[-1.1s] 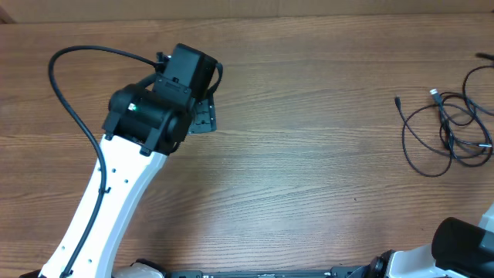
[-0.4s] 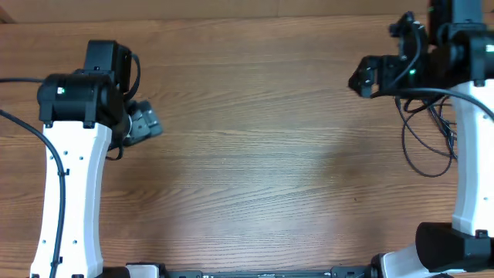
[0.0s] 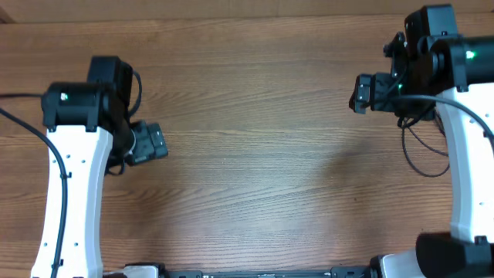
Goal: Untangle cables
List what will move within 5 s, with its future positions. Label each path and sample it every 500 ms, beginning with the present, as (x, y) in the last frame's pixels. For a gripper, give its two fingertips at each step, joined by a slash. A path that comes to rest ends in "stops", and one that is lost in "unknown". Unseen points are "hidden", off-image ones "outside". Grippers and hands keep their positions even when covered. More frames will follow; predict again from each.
robot's left gripper: (112, 172)/(158, 157) (107, 186)/(152, 168) (103, 210)/(149, 192) (103, 212)/(149, 194) (104, 213)/(149, 194) (104, 213)/(149, 194) (104, 213)/(149, 194) (104, 213)/(149, 194) (104, 213)/(149, 194) (101, 198)/(146, 179) (114, 175)/(154, 163)
robot's right gripper: (353, 107)/(398, 112) (371, 152)/(418, 155) (373, 176)/(420, 179) (376, 171)/(424, 174) (383, 160)/(433, 156) (373, 147)/(419, 143) (356, 154)/(397, 153) stops

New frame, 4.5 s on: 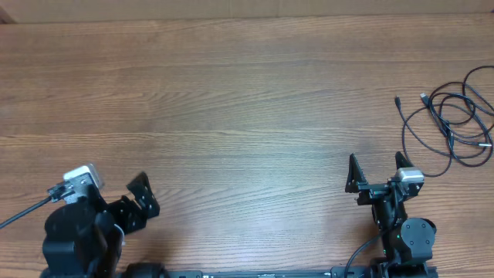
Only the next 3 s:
robot's left gripper: (100, 193)/(145, 175) (116, 173)/(155, 162) (119, 154)/(161, 152) (137, 161)/(178, 164) stops

